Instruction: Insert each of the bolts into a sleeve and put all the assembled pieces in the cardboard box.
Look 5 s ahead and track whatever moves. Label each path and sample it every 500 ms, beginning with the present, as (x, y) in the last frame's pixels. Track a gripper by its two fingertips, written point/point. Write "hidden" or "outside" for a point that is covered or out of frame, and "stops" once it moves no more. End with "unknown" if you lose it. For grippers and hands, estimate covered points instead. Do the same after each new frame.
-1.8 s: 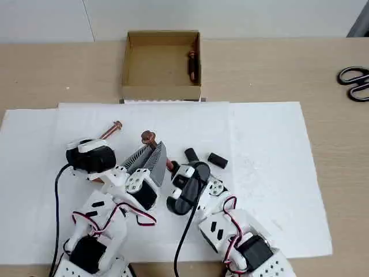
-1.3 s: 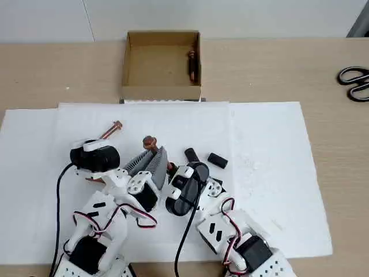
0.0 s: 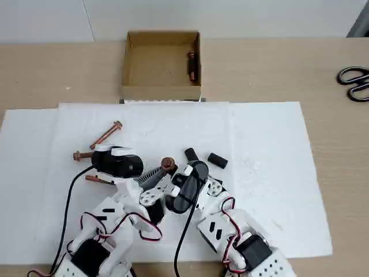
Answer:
copper bolt: (175, 175) (175, 176) (176, 176) (178, 177) (191, 168) (230, 152) hidden (215, 73) (197, 46) hidden (181, 71)
black sleeve: (175, 173) (175, 173) (176, 173) (176, 174) hidden hidden hidden (214, 73) (196, 46) (185, 59) (180, 74)
left gripper: (165, 167)/(172, 173) (162, 166)/(172, 175) (158, 163)/(172, 178) (154, 161)/(172, 180) (130, 146)/(138, 151) (107, 146)/(112, 146) (101, 148)/(105, 148) (101, 149)/(105, 149) (102, 154)/(106, 155) stops
right gripper: (172, 177)/(180, 170) (172, 177)/(181, 170) (173, 177)/(181, 170) (173, 177)/(182, 170) (186, 169)/(195, 163) (223, 151)/(235, 149) (234, 121)/(246, 119) (208, 76)/(221, 73) (191, 50)/(202, 47) (182, 61)/(194, 58) (179, 66)/(197, 61)

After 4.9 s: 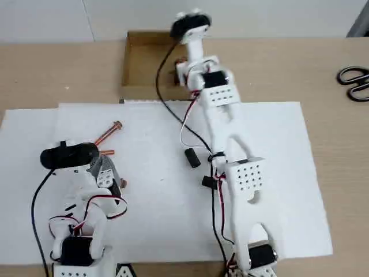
left gripper: (102, 154)/(106, 155) (102, 154)/(106, 155) (102, 154)/(106, 155) (99, 149)/(103, 149) (99, 149)/(103, 149) (99, 149)/(103, 149) (99, 149)/(103, 149) (98, 147)/(102, 146) (93, 136)/(98, 136) (88, 123)/(101, 121) (93, 125)/(107, 128)
right gripper: (178, 65)/(197, 60) (186, 72)/(203, 68) (195, 98)/(210, 96) (187, 140)/(204, 134) (187, 145)/(202, 140) (187, 151)/(199, 147) (187, 157)/(197, 153) (199, 147)/(210, 144) (219, 140)/(229, 137) (244, 153)/(255, 153) (261, 166)/(271, 168)

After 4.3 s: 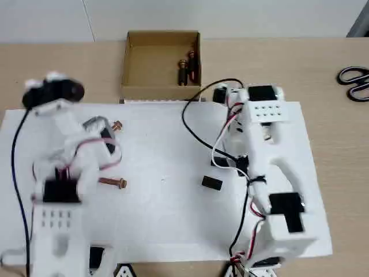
copper bolt: (106, 134) (106, 134) (106, 134) hidden hidden hidden hidden (144, 84) (142, 104) (139, 128) (137, 152)
left gripper: (85, 123)/(99, 118) (91, 124)/(105, 125) (97, 126)/(111, 132) (97, 127)/(109, 135) (99, 129)/(107, 136) (101, 122)/(107, 128) (114, 105)/(122, 110) (135, 85)/(146, 88) (136, 100)/(147, 100) (131, 122)/(142, 121) (127, 145)/(137, 141)
right gripper: (238, 148)/(248, 148) (254, 161)/(265, 162) (270, 173)/(281, 176) (270, 173)/(281, 176) (270, 172)/(281, 175) (270, 171)/(281, 174) (253, 162)/(264, 163) (224, 147)/(236, 144) (214, 152)/(226, 147) (209, 161)/(220, 155) (205, 170)/(214, 164)

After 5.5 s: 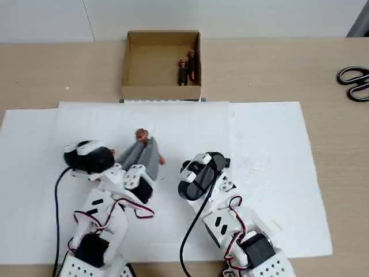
copper bolt: (150, 147) (178, 161) (166, 151) (169, 154) (172, 158) (176, 162) (180, 169) (183, 175) (186, 179) hidden hidden
left gripper: (142, 141)/(153, 137) (168, 152)/(180, 150) (158, 144)/(170, 141) (160, 147)/(172, 144) (163, 149)/(175, 147) (166, 152)/(178, 152) (166, 155)/(180, 165) (167, 158)/(182, 178) (165, 159)/(182, 184) (139, 147)/(148, 158) (115, 145)/(120, 145)
right gripper: (186, 174)/(195, 167) (182, 179)/(191, 173) (182, 177)/(191, 171) (182, 179)/(190, 172) (182, 179)/(190, 173) (182, 180)/(190, 173) (181, 181)/(190, 174) (181, 182)/(190, 175) (181, 182)/(190, 175) (195, 176)/(204, 170) (208, 157)/(219, 152)

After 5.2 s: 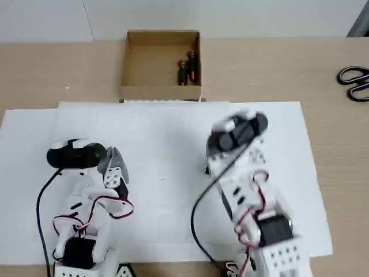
copper bolt: hidden (199, 78) (184, 51) (176, 70) (163, 74) (151, 78) (144, 80) stops
black sleeve: hidden hidden hidden (176, 74) (164, 77) (151, 80) (144, 81) stops
right gripper: (211, 147)/(222, 141) (194, 82)/(205, 78) (179, 54)/(191, 51) (175, 65)/(193, 59) (184, 85)/(199, 78) (193, 106)/(205, 96) (202, 136)/(211, 124) (208, 165)/(216, 150) (210, 175)/(217, 160) (210, 179)/(216, 164) (210, 178)/(215, 165)

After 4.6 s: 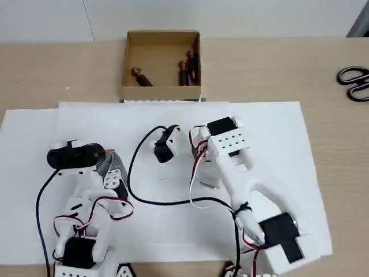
left gripper: (110, 152)/(115, 152) (110, 152)/(115, 152) (111, 152)/(115, 152) (110, 150)/(114, 151) (104, 144)/(111, 143) (95, 136)/(108, 132) (93, 139)/(105, 142) (90, 141)/(103, 152) (85, 143)/(95, 158) (82, 144)/(87, 161) (79, 145)/(83, 161)
right gripper: (210, 179)/(216, 164) (210, 178)/(214, 165) (210, 177)/(214, 167) (208, 161)/(212, 151) (227, 156)/(230, 146) (258, 162)/(262, 152) (264, 175)/(271, 166) (270, 187)/(280, 181) (273, 185)/(283, 180) (273, 182)/(284, 177) (273, 182)/(284, 177)

